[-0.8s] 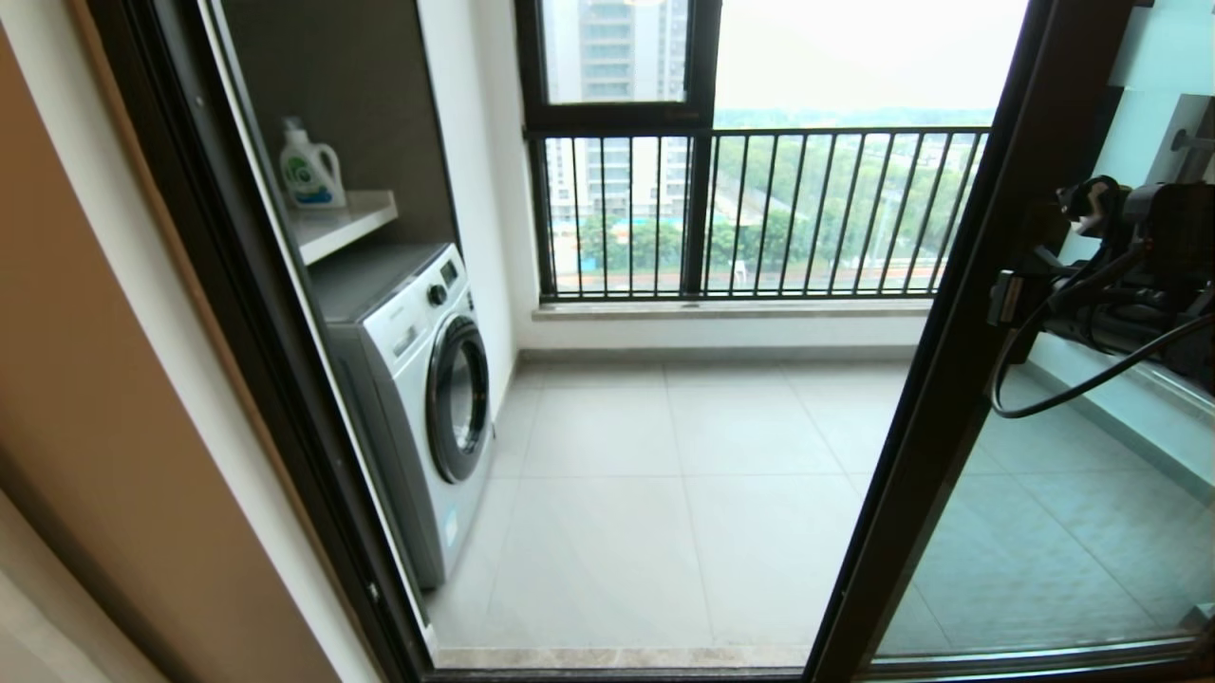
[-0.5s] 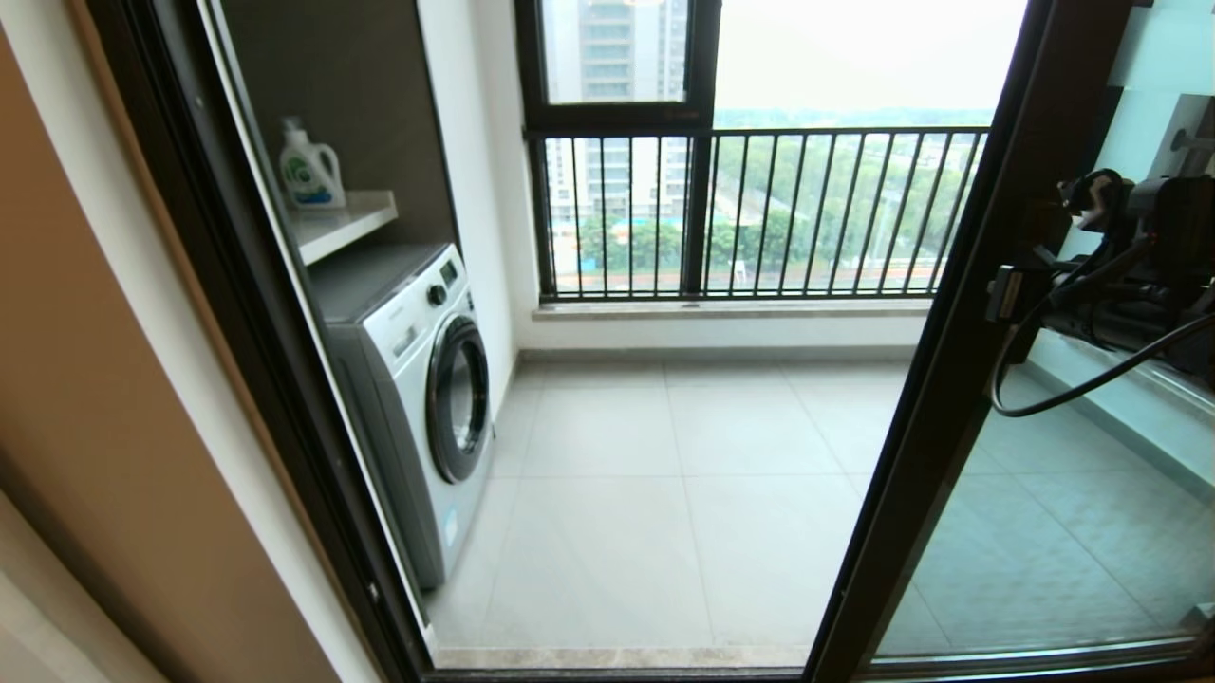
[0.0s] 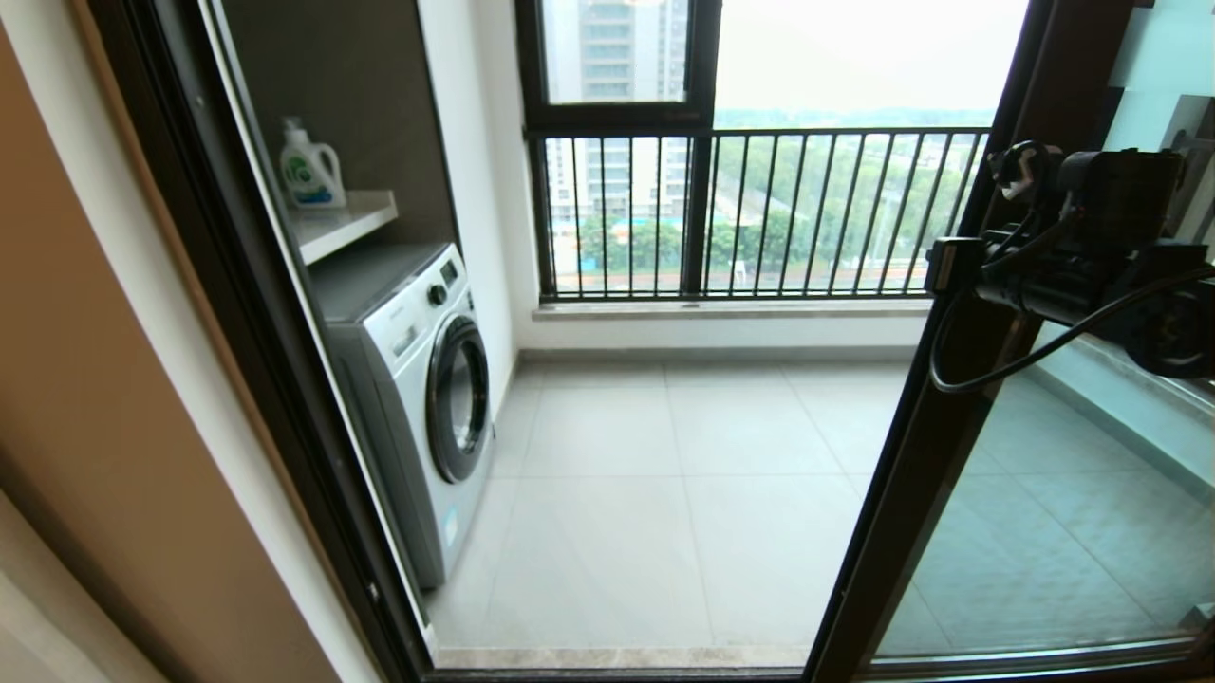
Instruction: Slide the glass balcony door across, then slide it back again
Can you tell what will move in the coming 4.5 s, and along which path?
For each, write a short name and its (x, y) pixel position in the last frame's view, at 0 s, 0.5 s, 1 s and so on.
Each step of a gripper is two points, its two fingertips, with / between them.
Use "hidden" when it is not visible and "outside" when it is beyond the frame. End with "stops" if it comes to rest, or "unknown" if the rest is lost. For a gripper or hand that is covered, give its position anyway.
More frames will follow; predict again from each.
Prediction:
dark-framed sliding glass door: (1076, 400) (1079, 400) (1089, 402) (1101, 404) stops
robot's right gripper: (953, 258)/(956, 258) (972, 256)/(975, 256) (994, 260)/(997, 260) (1020, 261)/(1024, 261) (1016, 261)/(1019, 262) (990, 255)/(993, 255) (1087, 311)/(1090, 311) outside outside outside

